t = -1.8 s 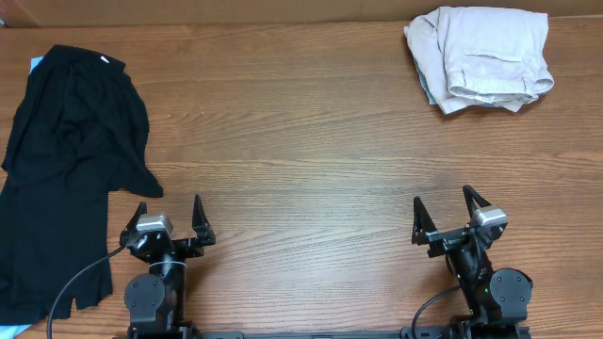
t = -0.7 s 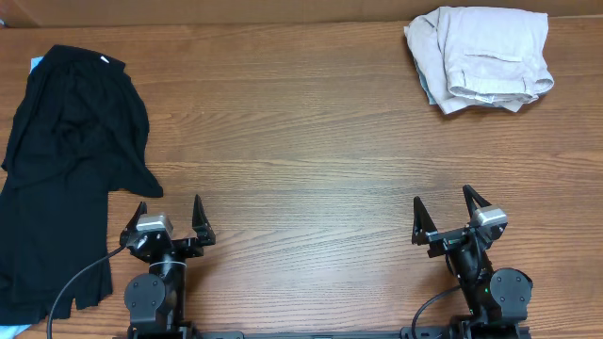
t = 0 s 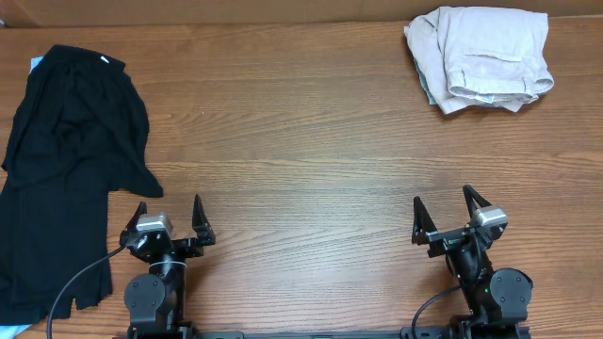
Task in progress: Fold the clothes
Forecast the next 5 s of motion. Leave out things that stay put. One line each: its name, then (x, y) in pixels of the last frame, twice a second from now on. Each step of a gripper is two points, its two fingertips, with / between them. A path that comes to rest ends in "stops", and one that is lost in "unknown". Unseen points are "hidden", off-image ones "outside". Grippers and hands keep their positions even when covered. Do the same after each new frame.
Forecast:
robot's left gripper: (144, 205)/(193, 196) (137, 195)/(189, 188) (123, 189)/(184, 186) (139, 145)/(198, 150) (156, 127)/(211, 134) (146, 136)/(197, 131) (135, 181)/(175, 163) (131, 173)/(162, 159) (141, 177)/(160, 168) (149, 178)/(157, 174) (176, 159)/(176, 159)
robot's right gripper: (415, 199)/(463, 187) (420, 194)/(471, 180) (432, 190)/(487, 174) (430, 156)/(483, 141) (400, 130)/(442, 117) (390, 129)/(426, 120) (391, 128)/(427, 120) (390, 131)/(418, 127) stops

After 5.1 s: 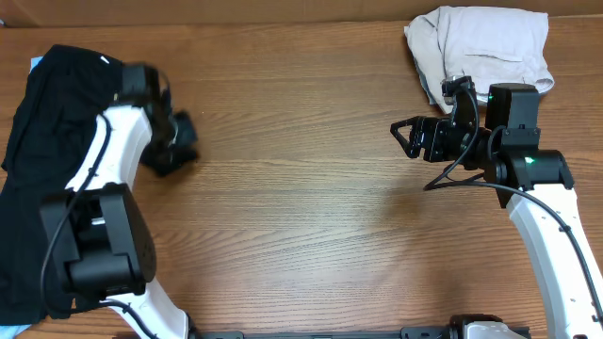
black t-shirt: (74, 177) (138, 179) (253, 169) (251, 169) (250, 168) (249, 168) stops
robot's left gripper: (187, 141)/(187, 141) (272, 82)/(272, 82) (347, 93)/(371, 97) (251, 96)/(294, 96) (179, 112)/(219, 110) (162, 121)/(205, 123) (160, 117)/(202, 120) (172, 112)/(195, 114) (180, 124)/(194, 126) (190, 126)/(190, 126) (176, 89)/(176, 89)
robot's right gripper: (391, 131)/(420, 128) (394, 126)/(424, 126) (408, 120)/(439, 126) (409, 120)/(441, 126) (353, 127)/(383, 128) (328, 134)/(357, 133) stops

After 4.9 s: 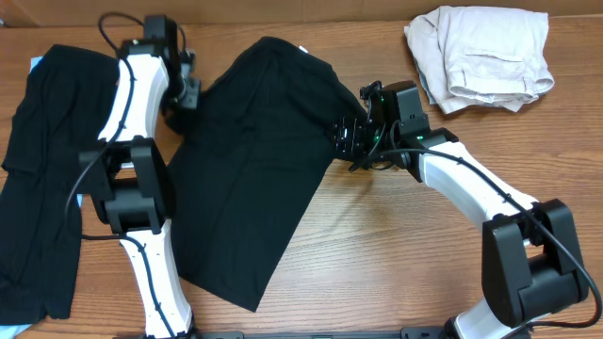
black t-shirt: (247, 165) (245, 158) (239, 154) (233, 150) (231, 149) (231, 149) (244, 152) (266, 156) (279, 167) stops
robot's left gripper: (179, 102)/(180, 102) (155, 53)/(155, 53) outside (90, 24)/(139, 18) (141, 39)/(191, 33) (184, 44)/(233, 42) (188, 50)/(237, 49) (188, 61)/(235, 60) (198, 107)/(241, 106) (191, 155)/(232, 149) (160, 189)/(191, 179)
robot's right gripper: (326, 134)/(355, 134) (326, 134)/(355, 134) (326, 133)/(355, 134) (328, 138)/(356, 142) (341, 115)/(370, 113) (341, 126)/(369, 121) (347, 132)/(376, 128) (388, 152)/(423, 160) (403, 192)/(442, 207) (400, 183)/(444, 194) (390, 156)/(435, 167)

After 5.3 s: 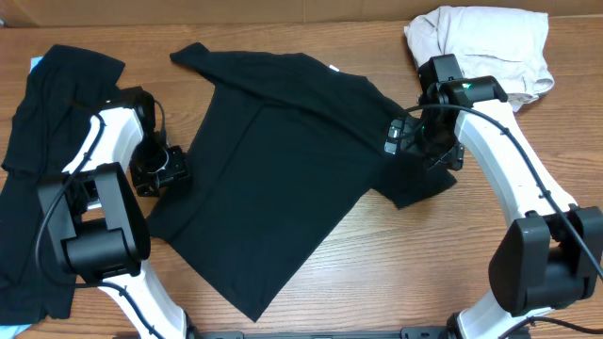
black t-shirt: (280, 167) (280, 167) (278, 166) (275, 163) (270, 159) (268, 156) (268, 158) (273, 167) (278, 176) stops
robot's left gripper: (160, 195)/(187, 185) (167, 188)/(174, 185) (170, 185)/(170, 185) (135, 96)/(135, 96) (109, 114)/(124, 108) (109, 132)/(151, 110) (166, 104)/(210, 92) (174, 100)/(219, 89) (174, 98)/(219, 87) (174, 90)/(219, 80) (174, 88)/(219, 79)
robot's right gripper: (389, 153)/(434, 163) (389, 152)/(434, 162) (389, 151)/(433, 160) (388, 148)/(433, 157) (386, 134)/(429, 143) (385, 137)/(427, 145) (407, 173)/(440, 183) (435, 198)/(435, 198) (448, 257)/(448, 257) (455, 244)/(456, 246) (437, 176)/(470, 199)

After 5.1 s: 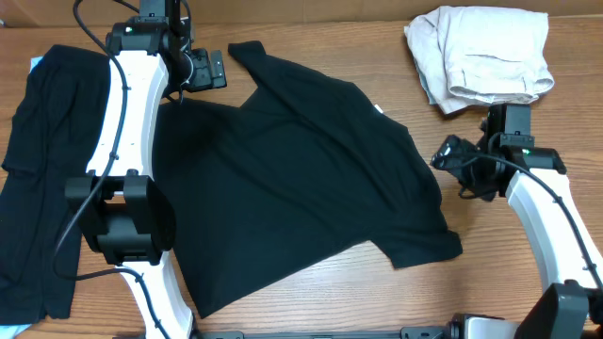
black t-shirt: (278, 177) (281, 177) (285, 178) (292, 179) (318, 183) (333, 186) (333, 186) (333, 186) (324, 183) (290, 171) (282, 168)
robot's left gripper: (174, 89)/(219, 79) (174, 89)/(219, 79) (174, 89)/(219, 79) (179, 96)/(222, 86) (183, 108)/(226, 100) (189, 122)/(228, 115) (178, 109)/(216, 103) (183, 115)/(214, 109) (191, 113)/(194, 113) (130, 103)/(142, 101) (120, 78)/(166, 72)
robot's right gripper: (433, 154)/(467, 174) (406, 140)/(435, 147) (412, 156)/(420, 158) (449, 182)/(449, 182) (477, 199)/(481, 205) (484, 166)/(504, 187) (472, 162)/(494, 181) (471, 161)/(493, 179) (471, 161)/(493, 179) (462, 157)/(485, 173) (438, 146)/(462, 158)

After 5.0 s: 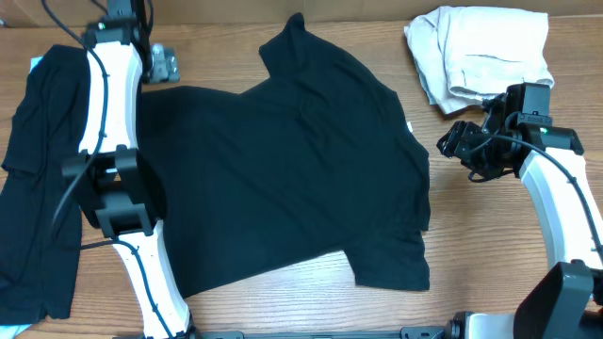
black t-shirt: (282, 168) (282, 168) (282, 169) (294, 184) (300, 187) stops
robot's left gripper: (120, 78)/(166, 72) (186, 64)/(232, 58) (194, 66)/(241, 62) (192, 67)/(239, 63) (187, 65)/(235, 62) (171, 63)/(221, 58) (122, 75)/(187, 64) (126, 192)/(181, 165) (141, 271)/(176, 233) (157, 292)/(179, 257) (162, 301)/(183, 267)
robot's right gripper: (438, 146)/(462, 158) (420, 159)/(444, 170) (425, 193)/(426, 193) (434, 238)/(434, 238) (437, 237)/(438, 238) (451, 156)/(488, 182) (473, 147)/(515, 176) (475, 194)/(519, 225) (416, 209)/(457, 230) (408, 206)/(448, 227) (408, 207)/(448, 228)

